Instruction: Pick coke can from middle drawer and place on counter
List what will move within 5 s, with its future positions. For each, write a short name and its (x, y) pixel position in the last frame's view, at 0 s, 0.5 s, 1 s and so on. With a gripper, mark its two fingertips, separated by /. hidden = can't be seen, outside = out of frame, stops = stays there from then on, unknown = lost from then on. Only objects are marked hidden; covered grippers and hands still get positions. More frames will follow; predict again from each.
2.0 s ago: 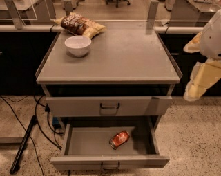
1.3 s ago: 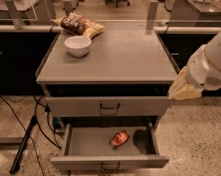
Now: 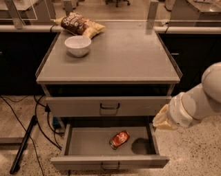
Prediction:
robot gripper with yellow fingers: (155, 125)/(153, 122) (145, 133)/(144, 130) (135, 141)/(135, 139) (133, 142)/(133, 139) (131, 142)/(132, 139) (127, 144)/(128, 136) (124, 150)/(126, 129) (123, 155)/(126, 122) (122, 150)/(124, 125) (121, 145)/(122, 129) (121, 148)/(123, 126)

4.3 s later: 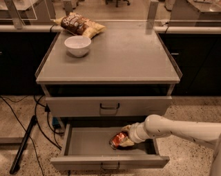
red coke can: (119, 140) (119, 140) (119, 140) (119, 140) (119, 140) (119, 140) (118, 142) (117, 141) (116, 142) (118, 140) (123, 134)
robot gripper with yellow fingers: (121, 145)/(122, 129) (121, 146)/(123, 127) (121, 150)/(124, 124) (120, 151)/(124, 125) (119, 151)/(123, 126) (119, 151)/(123, 128) (119, 149)/(122, 131) (119, 147)/(122, 132) (119, 147)/(122, 133) (122, 146)/(125, 130) (126, 141)/(128, 124)

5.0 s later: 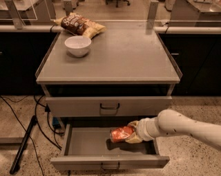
red coke can: (123, 134) (122, 121) (124, 119) (126, 113) (129, 100) (129, 87) (126, 75) (121, 65) (117, 58) (118, 58) (118, 60)
robot gripper with yellow fingers: (126, 141)/(128, 124) (126, 128)/(130, 110) (127, 126)/(131, 108) (130, 122)/(133, 103) (133, 110)/(138, 90) (134, 98)/(140, 77) (131, 86)/(136, 65) (126, 74)/(131, 55) (122, 67)/(127, 50) (122, 67)/(127, 51) (121, 68)/(126, 53)

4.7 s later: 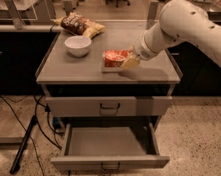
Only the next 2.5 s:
red coke can: (118, 58) (117, 61) (117, 63) stops
robot gripper with yellow fingers: (122, 67)/(127, 51) (121, 69)/(126, 54) (121, 70)/(126, 56) stops

